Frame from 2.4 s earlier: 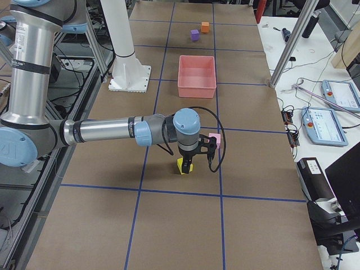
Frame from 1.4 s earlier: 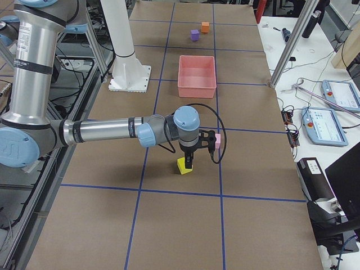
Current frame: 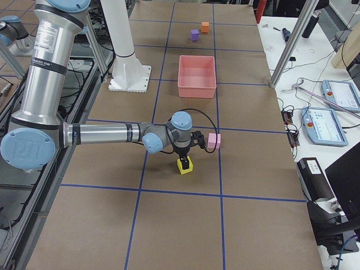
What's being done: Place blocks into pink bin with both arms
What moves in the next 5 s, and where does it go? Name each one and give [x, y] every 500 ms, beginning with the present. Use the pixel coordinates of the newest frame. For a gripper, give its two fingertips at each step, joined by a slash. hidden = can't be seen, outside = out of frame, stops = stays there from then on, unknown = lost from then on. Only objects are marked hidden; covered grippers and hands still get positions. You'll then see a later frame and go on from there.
yellow block: [184, 165] [184, 165] [185, 163] [192, 143] [199, 123] [201, 99] [197, 70] [196, 74] [195, 79] stops
robot's right gripper: [179, 153]/[184, 167] [181, 157]/[186, 171] [182, 156]/[187, 170] [183, 158]/[187, 167] [193, 133]/[195, 142] [203, 86]/[202, 94] [197, 66]/[196, 73] [194, 69]/[192, 76] [196, 69]/[193, 79] [213, 84]/[210, 96] [219, 105]/[216, 117]

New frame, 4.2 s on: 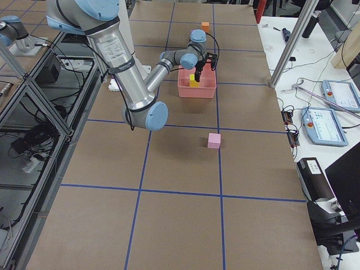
purple block: hidden hidden hidden [195, 35] [195, 35] [195, 35] [195, 35] [195, 41] [195, 47] [194, 54] [194, 60]
robot's left gripper: outside outside [198, 2]/[198, 7] [196, 17]/[197, 23] [195, 26]/[197, 31] [194, 29]/[196, 34] [194, 31]/[196, 35] [196, 32]/[198, 34] [197, 37]/[200, 39] [192, 53]/[195, 56] [192, 58]/[195, 62]
robot's right gripper: [201, 71]/[198, 82] [218, 94]/[215, 105] [219, 110]/[217, 123] [218, 119]/[217, 132] [218, 120]/[216, 133] [218, 120]/[216, 133] [218, 120]/[216, 133] [219, 122]/[217, 135] [220, 125]/[218, 138] [220, 127]/[218, 140] [219, 132]/[217, 145]

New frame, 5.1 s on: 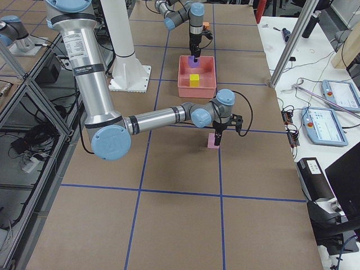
pink block: [214, 141] [214, 141] [214, 139] [216, 122] [216, 103] [207, 77] [201, 76] [198, 81] [199, 87] stops
purple block: [193, 62] [195, 67] [196, 71] [196, 71] [196, 71] [196, 71] [196, 71] [196, 71] hidden hidden hidden
robot's left gripper: [192, 58]/[195, 62] [192, 58]/[195, 62] [193, 55]/[197, 60] [197, 40]/[199, 45] [203, 20]/[203, 25] [211, 11]/[209, 16] [212, 11]/[211, 16] [211, 11]/[210, 17] [210, 12]/[211, 18] [210, 16]/[210, 22] [206, 20]/[207, 25]
robot's right gripper: [218, 131]/[216, 144] [214, 132]/[213, 145] [214, 134]/[213, 147] [216, 129]/[216, 138] [217, 97]/[215, 105] [207, 72]/[204, 79] [200, 73]/[197, 79] [199, 77]/[196, 83] [199, 75]/[196, 85] [203, 73]/[199, 83] [206, 74]/[201, 84]

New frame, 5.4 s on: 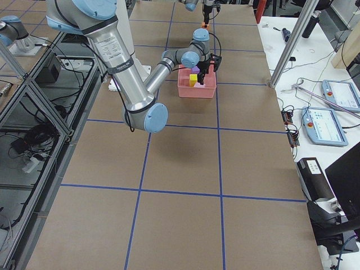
orange block: [205, 27] [205, 27] [205, 33] [205, 39] [195, 54] [187, 66] [187, 71] stops
robot's left gripper: [205, 21]/[205, 26] [204, 24]/[204, 28] [207, 26]/[209, 28] [202, 39]/[204, 40] [189, 58]/[191, 61] [183, 62]/[186, 66] [192, 51]/[195, 55] [199, 24]/[200, 28] [205, 1]/[202, 5] outside outside
robot's right gripper: [207, 74]/[202, 84] [209, 74]/[204, 84] [209, 86]/[206, 97] [209, 98]/[206, 109] [209, 101]/[207, 113] [209, 102]/[207, 114] [210, 105]/[209, 117] [210, 120]/[210, 135] [204, 144]/[205, 162] [198, 160]/[199, 180] [196, 166]/[196, 185]

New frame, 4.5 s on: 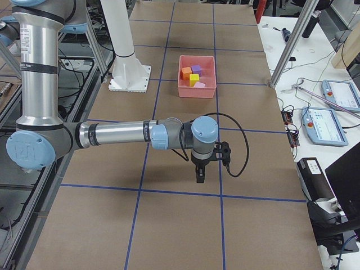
robot's right gripper: [198, 159]/[199, 179] [196, 165]/[197, 185] [195, 167]/[195, 187] stops

